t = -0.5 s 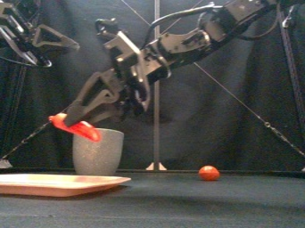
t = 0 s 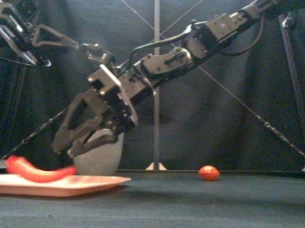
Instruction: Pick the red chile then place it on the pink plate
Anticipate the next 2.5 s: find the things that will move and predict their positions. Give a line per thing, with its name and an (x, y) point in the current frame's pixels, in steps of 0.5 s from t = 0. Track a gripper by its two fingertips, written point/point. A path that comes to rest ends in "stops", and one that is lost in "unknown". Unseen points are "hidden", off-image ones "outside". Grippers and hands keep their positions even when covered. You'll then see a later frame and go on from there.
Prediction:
red chile pepper: (40, 171) (42, 174) (45, 176) stops
right gripper: (56, 151)/(70, 155) (134, 89)/(138, 99) (213, 28)/(205, 43) (250, 16)/(239, 34) (247, 21)/(238, 38) (248, 21)/(238, 38)

